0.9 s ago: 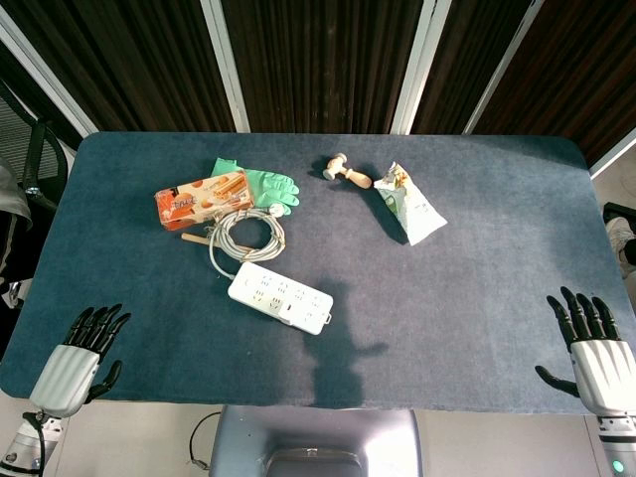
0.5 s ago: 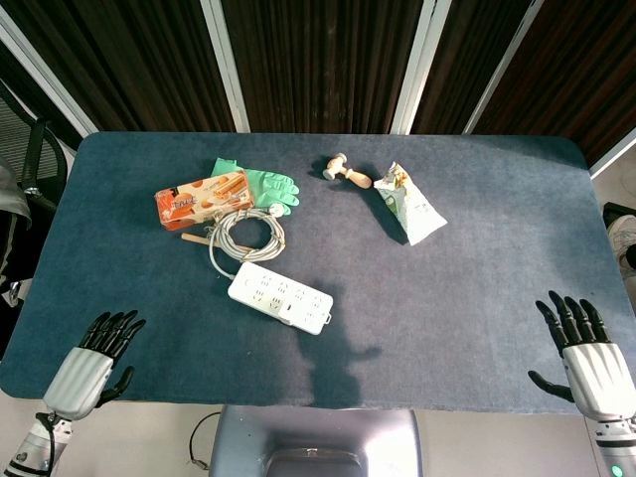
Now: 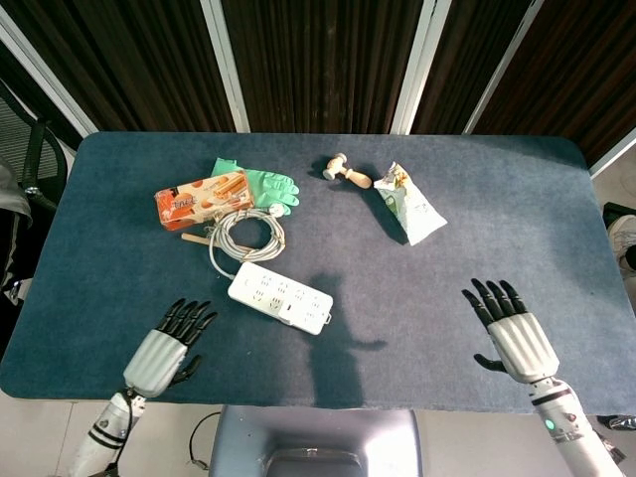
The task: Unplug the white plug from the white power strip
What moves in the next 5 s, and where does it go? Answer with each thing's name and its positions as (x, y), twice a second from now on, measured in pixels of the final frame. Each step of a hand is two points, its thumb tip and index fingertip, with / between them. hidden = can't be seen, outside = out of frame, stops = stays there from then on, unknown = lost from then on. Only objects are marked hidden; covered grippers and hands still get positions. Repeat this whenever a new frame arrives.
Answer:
left robot hand: (199, 357)/(216, 313) (276, 350)/(301, 313) (285, 331)/(308, 294) (291, 326)/(310, 291) (292, 324)/(308, 293) (295, 324)/(310, 295) (297, 326)/(312, 298) (298, 325)/(313, 298) (296, 324)/(310, 298) (294, 326)/(308, 302) (292, 325)/(305, 301)
right robot hand: (475, 356)/(463, 291) (441, 334)/(424, 269) (451, 335)/(436, 269) (457, 336)/(442, 270) (458, 337)/(444, 271) (457, 338)/(443, 272) (437, 342)/(416, 283) (371, 336)/(342, 307) (349, 336)/(318, 308) (343, 336)/(317, 313) (342, 337)/(316, 314)

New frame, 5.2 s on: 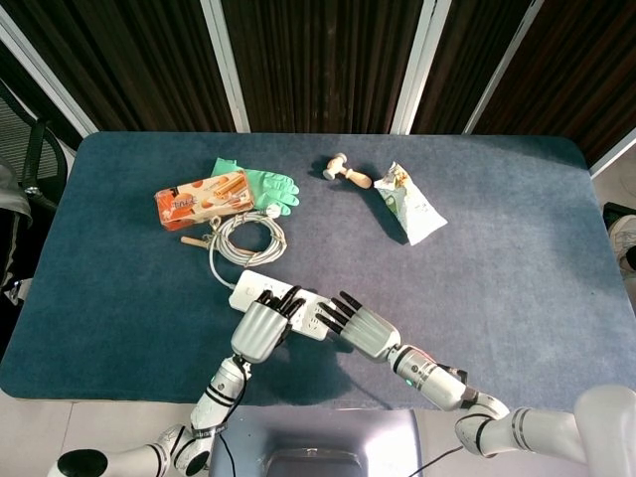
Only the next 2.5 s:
white plug: hidden (270, 291) (190, 282) (193, 301) (211, 288) (211, 288)
left robot hand: (291, 325)/(304, 301) (273, 300)/(285, 274) (192, 296)/(196, 267) (196, 317)/(198, 280) (176, 308)/(178, 260) (88, 357)/(86, 306)
right robot hand: (342, 337)/(316, 315) (352, 335)/(330, 314) (396, 308)/(366, 275) (418, 311)/(390, 275) (459, 315)/(436, 270) (554, 353)/(571, 283)

